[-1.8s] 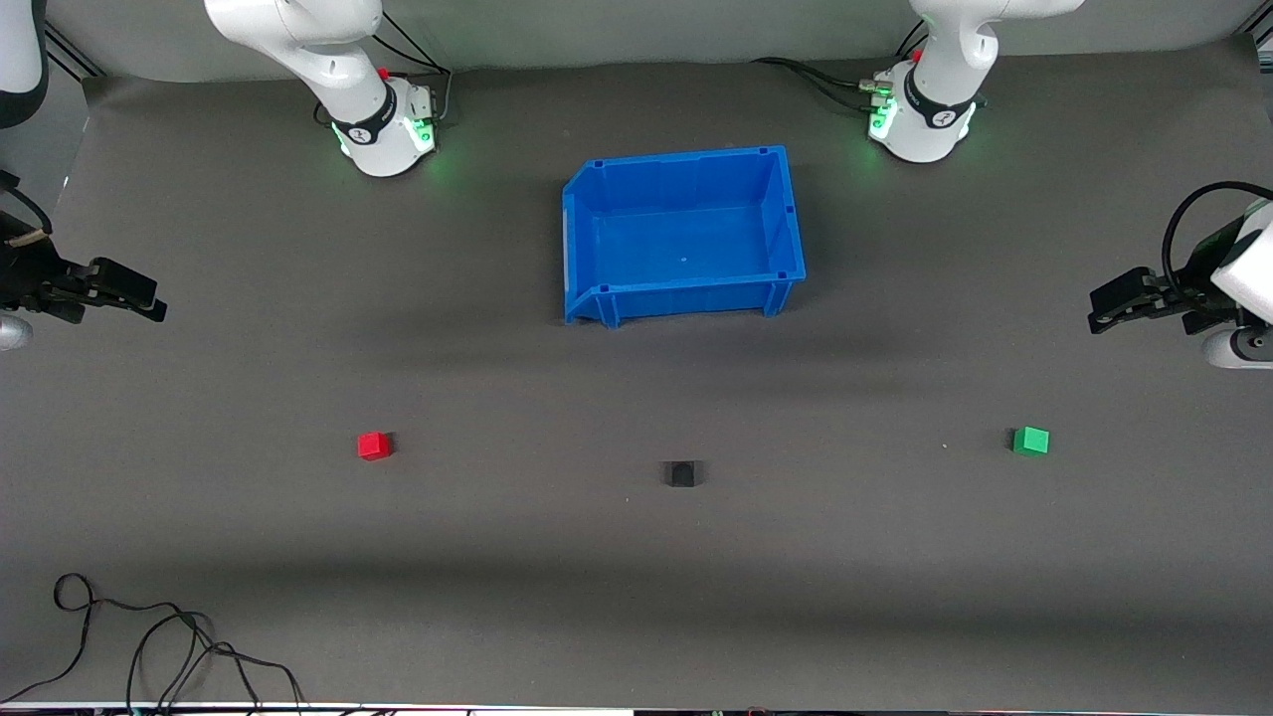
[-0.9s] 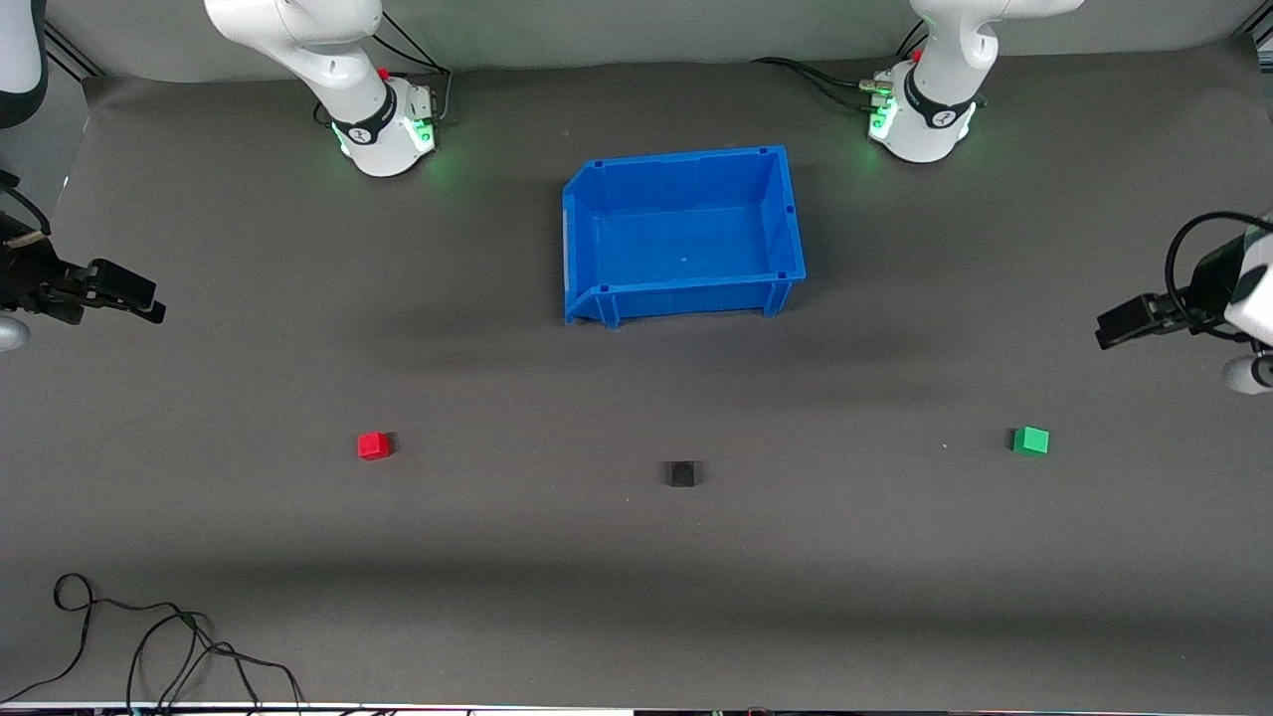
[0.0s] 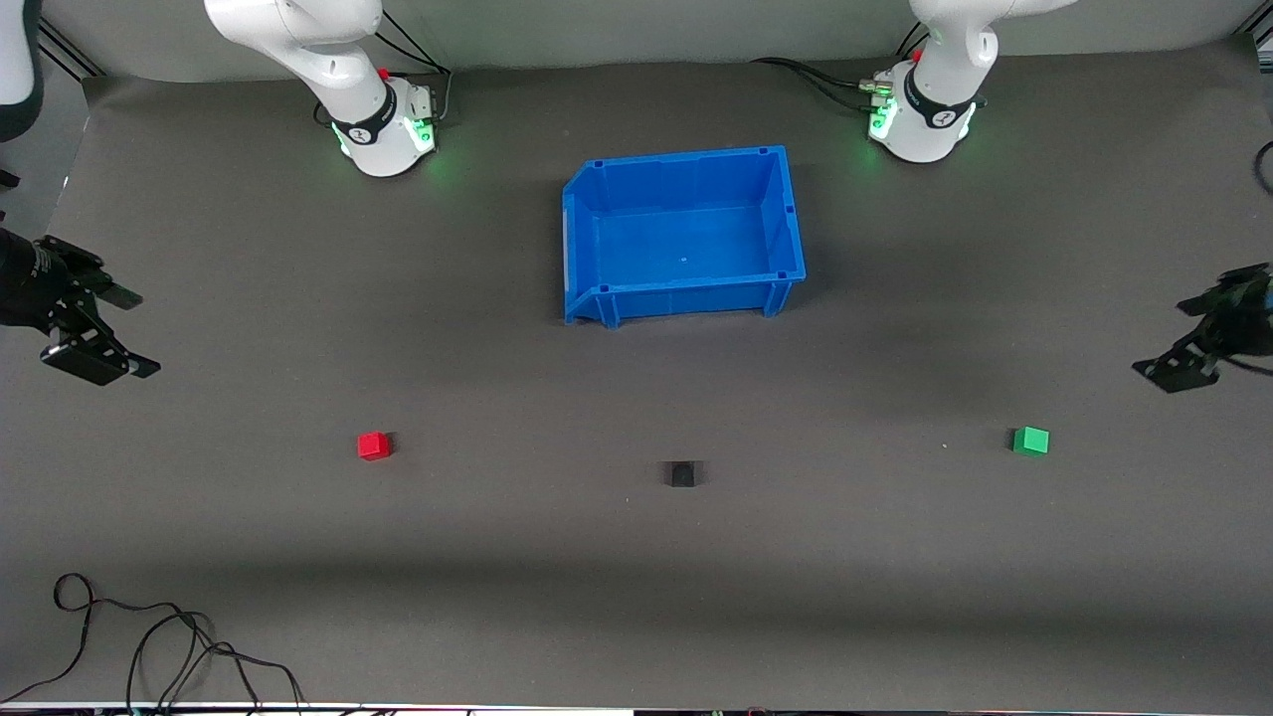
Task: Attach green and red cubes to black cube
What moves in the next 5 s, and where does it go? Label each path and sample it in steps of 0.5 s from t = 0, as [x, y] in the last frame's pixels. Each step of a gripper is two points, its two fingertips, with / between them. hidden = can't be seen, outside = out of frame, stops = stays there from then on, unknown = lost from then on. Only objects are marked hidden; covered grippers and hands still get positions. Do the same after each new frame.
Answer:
green cube: [1030, 442] [1030, 442] [1030, 442] [1030, 442] [1030, 442] [1030, 442] [1030, 442] [1030, 442] [1030, 443] [1032, 443] [993, 457]
robot's left gripper: [1140, 368]/[1181, 312] [1098, 421]/[1107, 361] [1049, 446]/[1049, 391] [1047, 475]/[1047, 421] [1056, 464]/[1061, 410] [1027, 470]/[1034, 418] [1040, 473]/[1044, 422] [1035, 468]/[1037, 431] [1027, 460]/[1029, 437] [1030, 460]/[1032, 437] [981, 477]/[979, 453]
robot's right gripper: [139, 308]/[154, 370] [162, 317]/[154, 387] [210, 345]/[204, 416] [255, 381]/[255, 447] [305, 407]/[306, 467] [337, 410]/[338, 464] [346, 415]/[346, 465] [360, 420]/[359, 469] [363, 420]/[362, 469] [368, 420]/[368, 468] [375, 428]/[375, 458]

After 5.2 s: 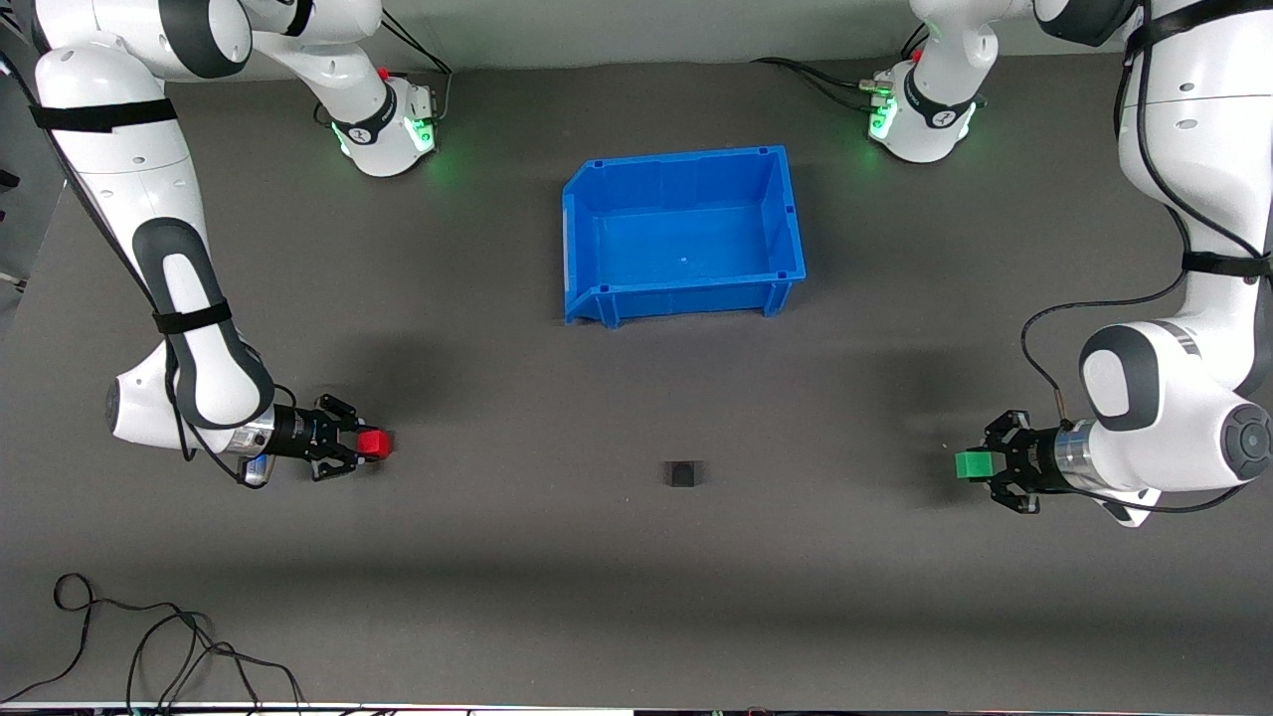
red cube: [372, 443] [368, 451] [375, 463] [408, 477] [499, 485] [579, 490] [610, 486] [641, 482] [652, 477] [658, 473] [662, 470]
green cube: [973, 463] [954, 469] [927, 472] [888, 475] [827, 481] [774, 485] [752, 483] [729, 482] [722, 480] [715, 479] [710, 481]
robot's left gripper: [974, 479]/[971, 454] [953, 486]/[949, 461] [929, 485]/[926, 460] [892, 491]/[888, 466] [829, 501]/[825, 476] [768, 496]/[765, 472] [748, 505]/[744, 482] [728, 499]/[725, 476] [720, 495]/[718, 473] [715, 494]/[712, 471] [709, 497]/[706, 475]
robot's right gripper: [375, 432]/[375, 457] [371, 444]/[371, 464] [367, 452]/[366, 474] [412, 469]/[411, 494] [510, 476]/[508, 502] [586, 481]/[583, 505] [623, 471]/[620, 493] [646, 474]/[643, 496] [653, 471]/[650, 493] [658, 466]/[655, 488] [662, 463]/[659, 485]

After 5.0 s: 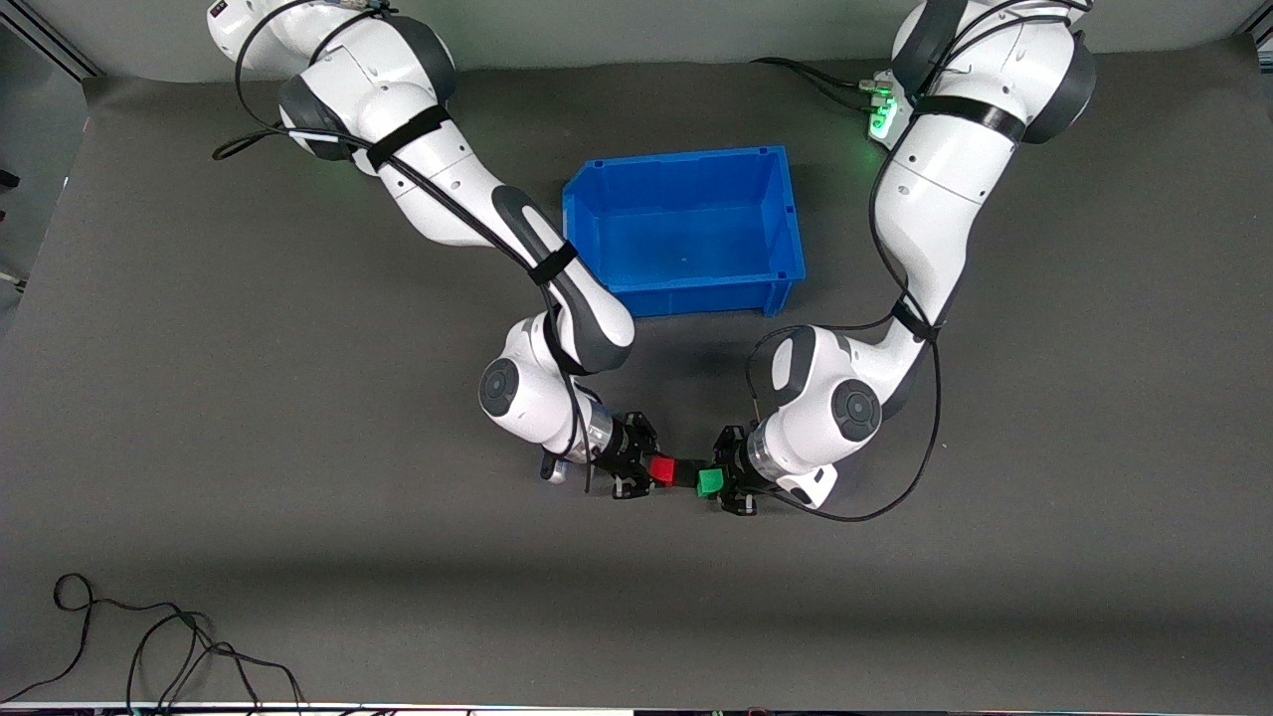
robot's left gripper: [709, 497]/[706, 475] [712, 499]/[710, 477] [713, 495]/[712, 473] [713, 489]/[713, 467] [714, 488]/[713, 463] [721, 494]/[722, 441] [781, 513]/[779, 454] [916, 480]/[936, 420] [1025, 424]/[1083, 387] [1101, 332]/[1175, 309] [1114, 272]/[1198, 255]
robot's right gripper: [662, 463]/[659, 485] [667, 459]/[664, 481] [668, 458]/[665, 480] [667, 458]/[665, 480] [667, 458]/[665, 480] [666, 451]/[661, 488] [672, 445]/[664, 498] [614, 445]/[611, 502] [487, 441]/[497, 499] [338, 422]/[362, 475] [209, 389]/[254, 431]

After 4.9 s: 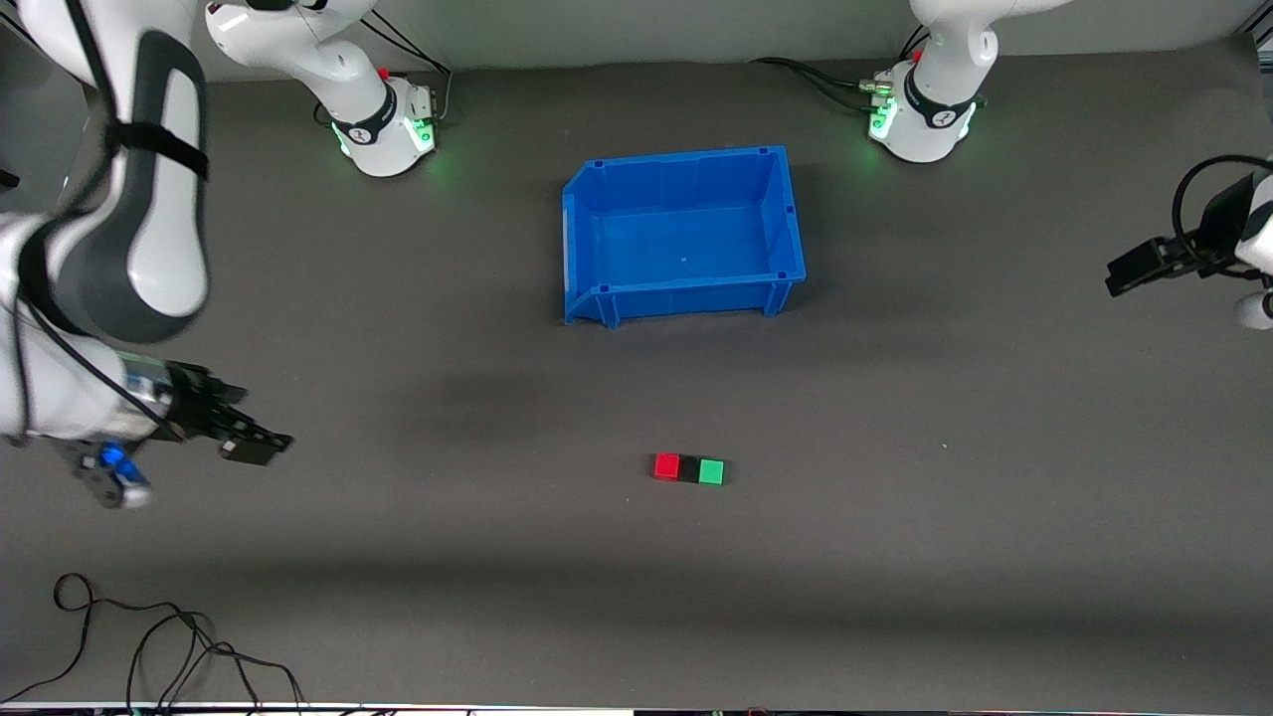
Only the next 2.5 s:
robot's left gripper: [1113, 287]/[1194, 269] [1132, 292]/[1218, 276] [1123, 303]/[1211, 290] [1126, 301]/[1217, 297] stops
robot's right gripper: [241, 398]/[282, 441] [127, 353]/[184, 385] [40, 334]/[111, 346] [34, 328]/[113, 328] [47, 329]/[126, 328] [57, 329]/[134, 327]

